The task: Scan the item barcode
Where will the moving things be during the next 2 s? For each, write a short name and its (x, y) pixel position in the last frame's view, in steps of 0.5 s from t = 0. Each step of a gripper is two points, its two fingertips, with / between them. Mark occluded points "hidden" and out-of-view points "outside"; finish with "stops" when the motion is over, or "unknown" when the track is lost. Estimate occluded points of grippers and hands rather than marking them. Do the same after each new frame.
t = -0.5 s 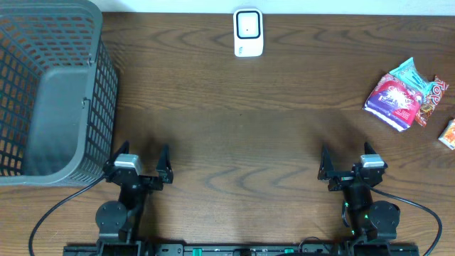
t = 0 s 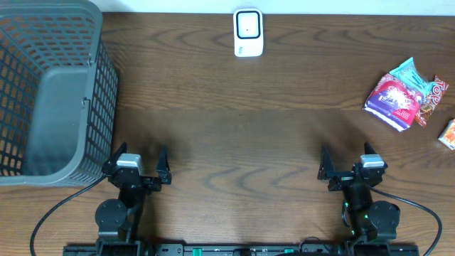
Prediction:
left gripper: (125, 142)/(164, 145) (117, 144)/(157, 144) stops

